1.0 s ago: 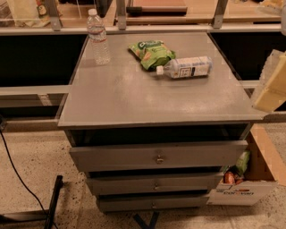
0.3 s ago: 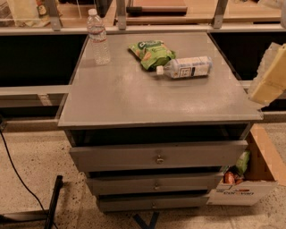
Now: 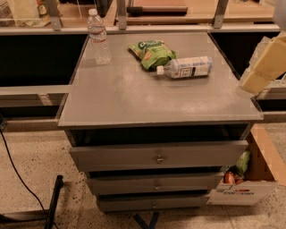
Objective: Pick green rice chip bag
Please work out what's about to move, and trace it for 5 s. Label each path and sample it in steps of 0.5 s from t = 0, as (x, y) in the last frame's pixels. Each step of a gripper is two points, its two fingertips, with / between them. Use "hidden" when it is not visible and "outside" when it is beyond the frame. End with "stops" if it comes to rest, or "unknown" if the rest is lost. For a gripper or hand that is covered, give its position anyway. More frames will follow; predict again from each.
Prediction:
robot gripper: (246, 92)/(244, 82) (228, 74)/(228, 64) (212, 59)/(213, 50) (196, 44)/(199, 37) (186, 42)/(189, 35) (178, 46)/(180, 38) (170, 48)/(173, 40) (163, 50)/(166, 41) (156, 49)/(159, 40) (154, 47)/(156, 39) (151, 46)/(154, 38)

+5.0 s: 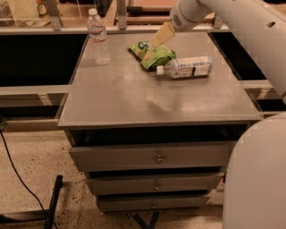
robot gripper: (151, 46)/(154, 38) (148, 48)/(150, 39) (142, 50)/(144, 41) (138, 52)/(140, 43) (136, 54)/(139, 45) (137, 56)/(140, 47) (139, 58)/(141, 48) (142, 58)/(143, 51) (145, 58)/(146, 53) stops

